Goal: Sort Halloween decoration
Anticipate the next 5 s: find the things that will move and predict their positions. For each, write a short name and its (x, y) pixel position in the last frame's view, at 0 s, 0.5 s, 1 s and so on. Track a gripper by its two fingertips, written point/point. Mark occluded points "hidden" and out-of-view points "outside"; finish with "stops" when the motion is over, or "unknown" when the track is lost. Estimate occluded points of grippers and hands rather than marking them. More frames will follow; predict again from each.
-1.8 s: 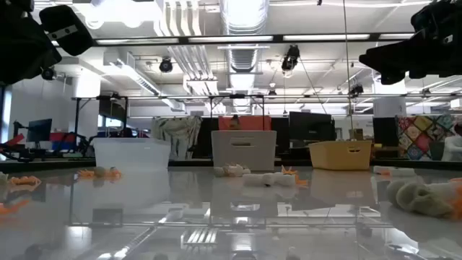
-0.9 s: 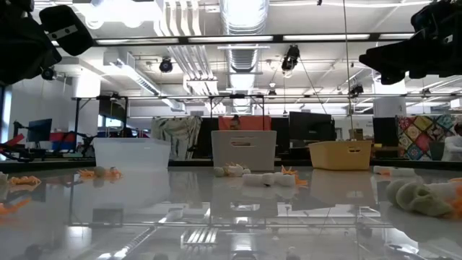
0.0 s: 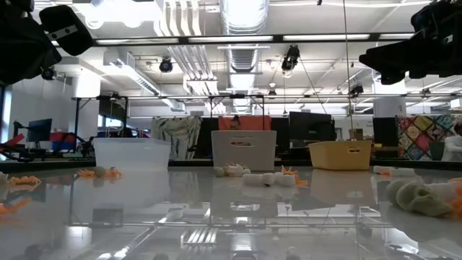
robot's left gripper: (39, 48)/(39, 48) (40, 48)/(40, 48) outside (122, 19)/(122, 19) (121, 13)/(121, 13) (125, 19)/(125, 19) (128, 29)/(128, 29) stops
robot's right gripper: (364, 68)/(358, 71) (364, 65)/(357, 70) (354, 60)/(352, 71) (346, 83)/(348, 86) (328, 82)/(330, 84) (312, 100)/(314, 101) (294, 126)/(296, 126) (258, 134)/(259, 134) (244, 134)/(244, 133) (239, 148)/(240, 147) (239, 164)/(240, 160)

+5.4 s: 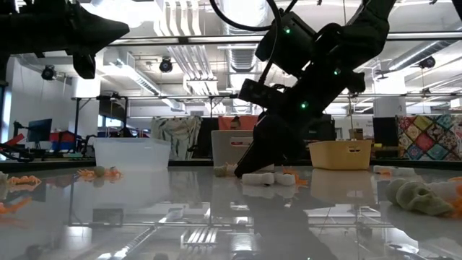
robot's right gripper: (239, 177)/(240, 172) (240, 175)/(241, 175) (239, 159)/(239, 159) (241, 152)/(241, 152) (240, 154)/(240, 152) (240, 170)/(239, 164) (239, 181)/(238, 175) (239, 181)/(238, 176) (239, 175)/(239, 172) (237, 167)/(237, 166) (238, 163)/(238, 163)

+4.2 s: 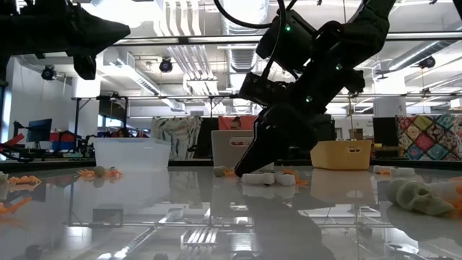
small gray toy skull: (219, 172) (218, 172) (218, 171) (217, 171) (210, 171) stops
robot's left gripper: (129, 29)/(129, 29) (129, 29)/(129, 29) (129, 29)/(129, 29) (129, 29)/(129, 29) (129, 29)/(129, 29) (129, 28)/(129, 28) (121, 10)/(121, 10) outside outside stops
robot's right gripper: (238, 173)/(238, 171) (237, 166)/(237, 166) (235, 146)/(235, 146) (227, 96)/(227, 96) (233, 109)/(233, 109) (254, 130)/(254, 130) (238, 141)/(247, 143) (224, 158)/(240, 158) (225, 167)/(237, 166) (231, 173)/(238, 173) (232, 172)/(233, 172)

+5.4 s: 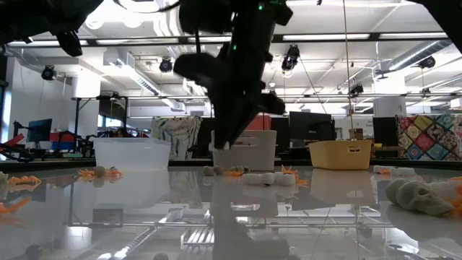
white toy bone: (219, 146) (231, 110) hidden hidden hidden hidden hidden hidden hidden hidden hidden
robot's left gripper: outside outside outside (111, 8)/(111, 8) (116, 12)/(116, 12) (127, 22)/(127, 22) (158, 46)/(158, 46) (130, 82)/(130, 82) (39, 124)/(39, 124) (20, 149)/(20, 149) (41, 150)/(42, 153)
robot's right gripper: (224, 140)/(225, 140) (227, 86)/(227, 86) (243, 120)/(243, 120) (235, 133)/(235, 133) (234, 131)/(235, 129) (234, 98)/(234, 101) (260, 59)/(257, 65) (281, 44)/(278, 52) (275, 45)/(273, 53) (275, 43)/(273, 51) (274, 31)/(271, 40)

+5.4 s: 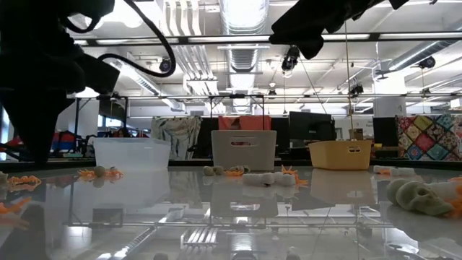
orange toy spider: (25, 181) (25, 181) (25, 181) (27, 180) (34, 178) (38, 175) (71, 137) (126, 74) hidden hidden hidden
robot's left gripper: (37, 159)/(39, 163) (26, 177)/(27, 182) (31, 181)/(31, 185) (39, 181)/(38, 184) (47, 178)/(46, 180) (45, 177)/(44, 179) (62, 146)/(60, 144) (136, 77)/(136, 73) (145, 110)/(148, 110) (138, 145)/(141, 145) (136, 147)/(140, 148)

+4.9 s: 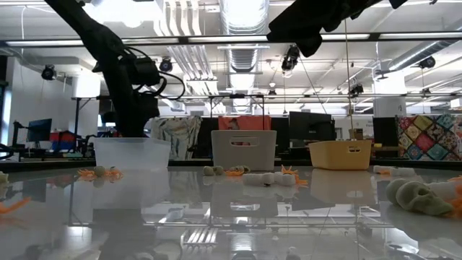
robot's left gripper: (136, 147)/(139, 148) (136, 145)/(142, 145) (159, 95)/(163, 92) (175, 28)/(174, 17) (177, 13)/outside (181, 12)/outside (183, 12)/outside (185, 16)/(182, 3) stops
robot's right gripper: (271, 29)/(268, 37) (270, 30)/(268, 39) (273, 42)/(274, 52) (307, 62)/(311, 74) (367, 83)/(374, 94) outside outside outside outside outside (417, 144)/(417, 144)

